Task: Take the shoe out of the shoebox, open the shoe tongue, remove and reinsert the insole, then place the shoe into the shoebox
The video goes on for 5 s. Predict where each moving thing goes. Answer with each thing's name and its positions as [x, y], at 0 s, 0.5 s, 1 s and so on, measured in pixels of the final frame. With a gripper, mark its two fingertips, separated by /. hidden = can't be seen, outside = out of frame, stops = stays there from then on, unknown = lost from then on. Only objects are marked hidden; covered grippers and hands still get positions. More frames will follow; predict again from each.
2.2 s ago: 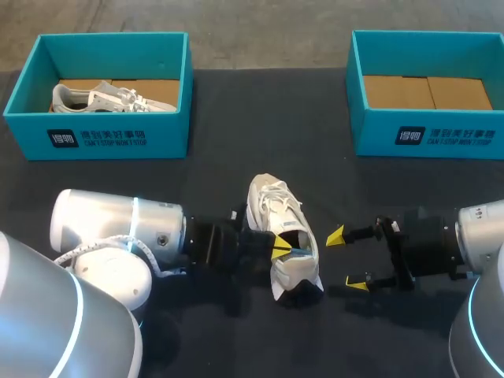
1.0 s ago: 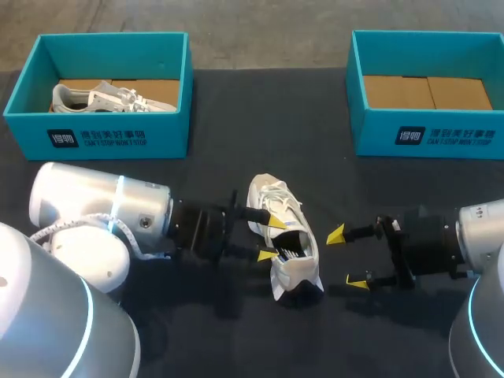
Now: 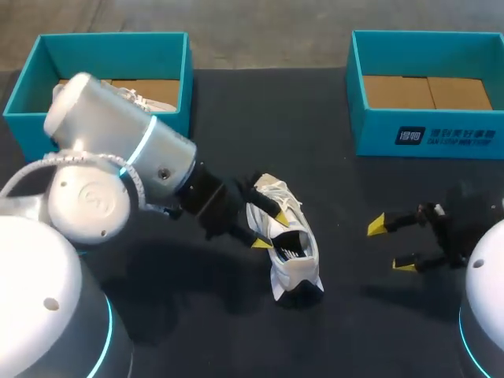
robot's left gripper: [286, 226]/[272, 243] [290, 229]/[273, 242] [285, 232]/[283, 233] [282, 234]/[282, 234] [281, 235]/[281, 235] [284, 249]/[283, 249] [283, 262]/[282, 262] [285, 270]/[284, 270] [286, 273]/[285, 273] [294, 259]/[293, 259] [289, 269]/[289, 269]
robot's right gripper: [369, 234]/[392, 262] [398, 228]/[423, 256] [409, 226]/[434, 255] stops

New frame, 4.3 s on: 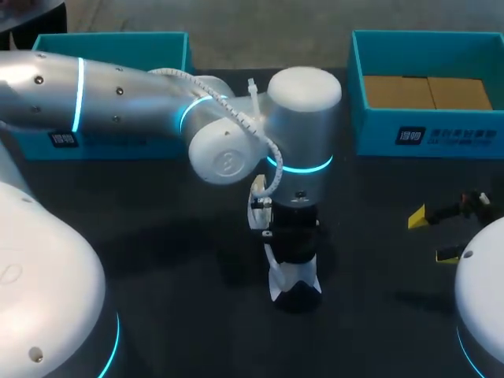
robot's left gripper: [286, 268]/[286, 268] [290, 261]/[289, 261] [291, 276]/[290, 276] [295, 264]/[294, 264] [293, 272]/[292, 272] [295, 254]/[295, 255] [298, 246]/[275, 250] [305, 237]/[268, 244] [303, 232]/[267, 238] [305, 228]/[267, 234] [293, 211]/[262, 218]

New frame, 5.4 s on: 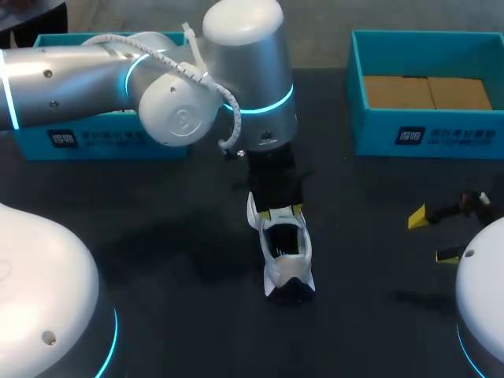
robot's left gripper: [292, 211]/[270, 216] [290, 206]/[272, 210] [290, 216]/[274, 219] [289, 228]/[274, 230] [283, 226]/[269, 228] [295, 218]/[280, 221] [287, 208]/[258, 218] [284, 201]/[241, 219] [286, 204]/[242, 223] [282, 207]/[253, 240] [272, 212]/[265, 251]

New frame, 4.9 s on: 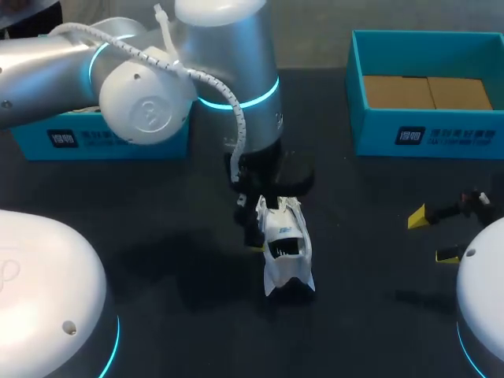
white sneaker: [280, 236] [280, 236] [280, 236] [280, 236] [280, 236] [280, 236] [280, 235] [276, 209] [272, 182] [260, 151] [215, 99]
robot's left gripper: [272, 209]/[261, 247] [270, 217]/[271, 255] [281, 235]/[286, 273] [290, 249]/[295, 286] [291, 259]/[296, 296] [291, 268]/[295, 296] [291, 278]/[293, 293] [290, 279]/[291, 286] [283, 247]/[283, 253] [266, 191]/[266, 197] [225, 117]/[225, 122]

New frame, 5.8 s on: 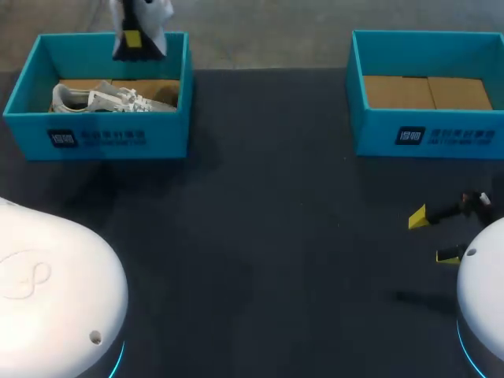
white sneaker: [142, 16] [129, 12] [116, 8] [103, 5] [99, 8] [96, 10] [99, 13] [101, 16] [94, 32] [89, 46] [91, 52]
robot's left gripper: [134, 40]/[134, 44] [120, 35]/[119, 38] [119, 34]/[118, 37] [93, 25]/[92, 29] [72, 32]/[68, 35] [48, 29]/[41, 31] [41, 33]/[33, 35] [40, 26]/[32, 28] [25, 38]/[16, 38] [21, 48]/[13, 47] [26, 50]/[18, 49]

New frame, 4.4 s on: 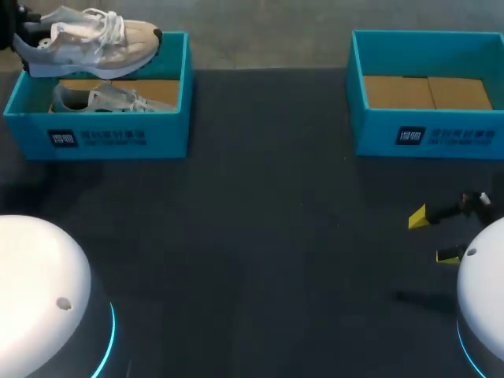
white sneaker: [88, 45] [91, 51] [92, 57] [92, 60] [89, 49] [88, 33] [86, 27] [89, 28] [92, 37] [94, 43] [97, 48]
robot's left gripper: [21, 47]/[13, 47] [26, 48]/[18, 48] [28, 58]/[20, 57] [28, 56]/[20, 56] [25, 50]/[17, 49] [23, 33]/[16, 32] [21, 25]/[13, 24] [26, 27]/[19, 26] [31, 35]/[24, 34] [34, 39]/[26, 38] [37, 43]/[30, 42]

